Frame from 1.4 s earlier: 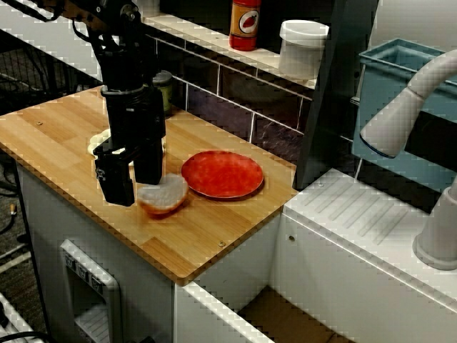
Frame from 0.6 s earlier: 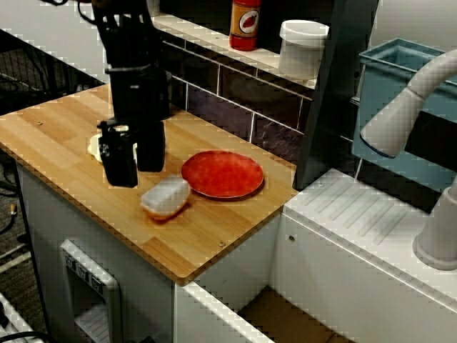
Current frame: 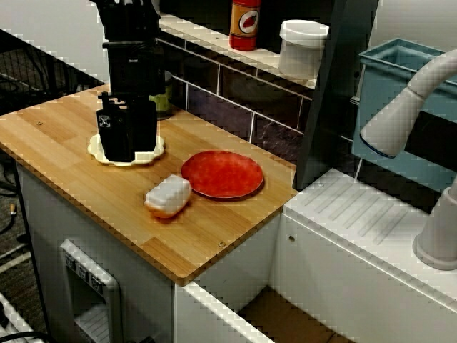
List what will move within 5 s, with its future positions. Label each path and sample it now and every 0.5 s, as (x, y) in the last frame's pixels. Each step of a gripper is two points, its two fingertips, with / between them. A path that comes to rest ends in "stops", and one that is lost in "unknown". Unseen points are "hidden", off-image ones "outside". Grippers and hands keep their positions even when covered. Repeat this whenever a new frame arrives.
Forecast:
toy salmon sushi: (168, 197) (168, 197) (168, 197) (168, 197) (170, 196) (172, 194) (175, 191) (177, 190) stops
black robot gripper: (120, 160)/(144, 150) (110, 171)/(138, 163) (101, 183)/(133, 175) (91, 194)/(128, 188) (97, 209)/(132, 200) (106, 225)/(139, 214) (115, 241)/(146, 227) (135, 194)/(160, 185) (155, 148)/(175, 144) (161, 149)/(179, 143) (161, 178)/(178, 168)

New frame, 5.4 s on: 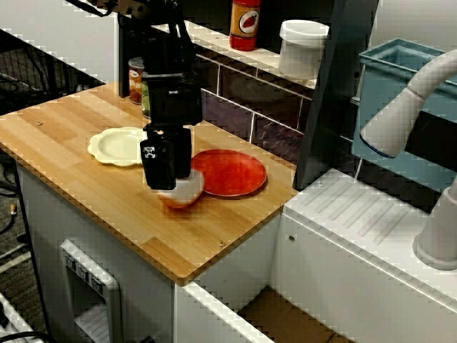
toy salmon sushi: (181, 189) (180, 190) (180, 190) (184, 191) (188, 192) (193, 192) (231, 205) stops
black robot gripper: (162, 187)/(179, 176) (154, 176)/(170, 166) (149, 177)/(166, 167) (152, 184)/(169, 173) (155, 190)/(172, 178) (159, 195)/(176, 183) (151, 204)/(166, 191) (152, 201)/(167, 189) (161, 197)/(172, 186) (178, 190)/(178, 179) (186, 189)/(166, 182)

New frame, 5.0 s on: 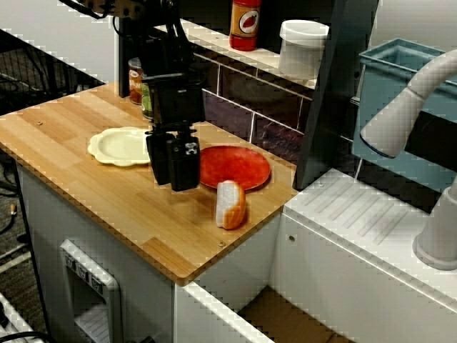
black robot gripper: (186, 189)/(166, 182) (223, 201)/(194, 188) (259, 209)/(226, 192) (271, 210)/(238, 192) (262, 205)/(230, 189) (250, 204)/(218, 189) (244, 206)/(213, 191) (243, 208)/(213, 193) (241, 212)/(211, 197) (226, 202)/(195, 190) (207, 188)/(176, 180)

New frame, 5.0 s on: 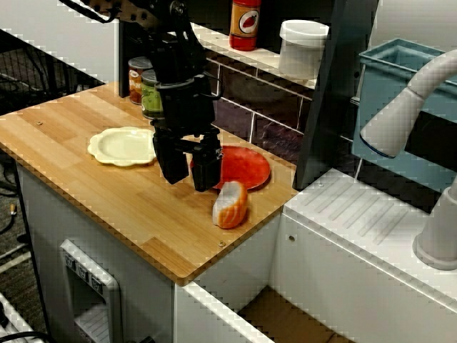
black robot gripper: (207, 188)/(176, 180) (213, 195)/(182, 185) (218, 202)/(187, 191) (217, 199)/(186, 188) (216, 195)/(185, 185) (218, 198)/(187, 187) (214, 198)/(183, 188) (199, 197)/(170, 188) (189, 193)/(162, 183) (193, 184)/(171, 172) (201, 190)/(199, 173)

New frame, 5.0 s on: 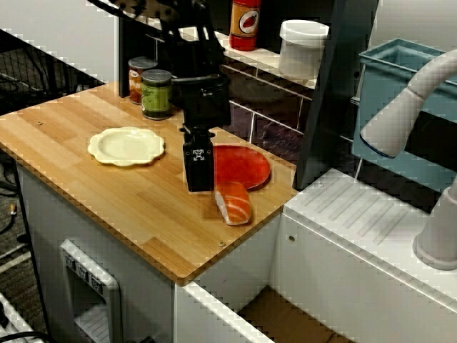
black robot gripper: (201, 190)/(199, 173) (207, 183)/(220, 176) (209, 180)/(232, 179) (206, 182)/(230, 180) (206, 184)/(231, 179) (205, 189)/(228, 181) (203, 197)/(220, 185) (201, 207)/(206, 189) (204, 207)/(198, 190) (207, 205)/(193, 191) (210, 204)/(192, 188)

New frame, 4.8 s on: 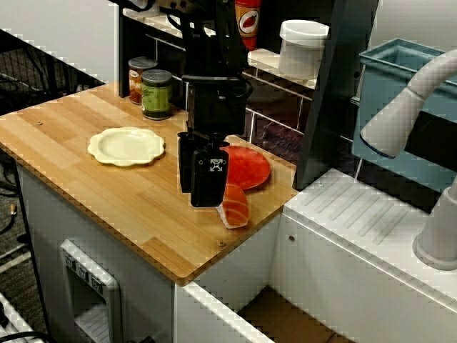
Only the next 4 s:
toy salmon sushi: (231, 206) (231, 206) (231, 206) (231, 206) (231, 205) (230, 204) (229, 203) (220, 207) (220, 207)
black robot gripper: (207, 205)/(193, 191) (214, 203)/(190, 183) (221, 200)/(187, 175) (230, 202)/(189, 178) (240, 202)/(195, 184) (242, 205)/(198, 192) (243, 205)/(199, 193) (235, 208)/(188, 194) (239, 204)/(192, 191)

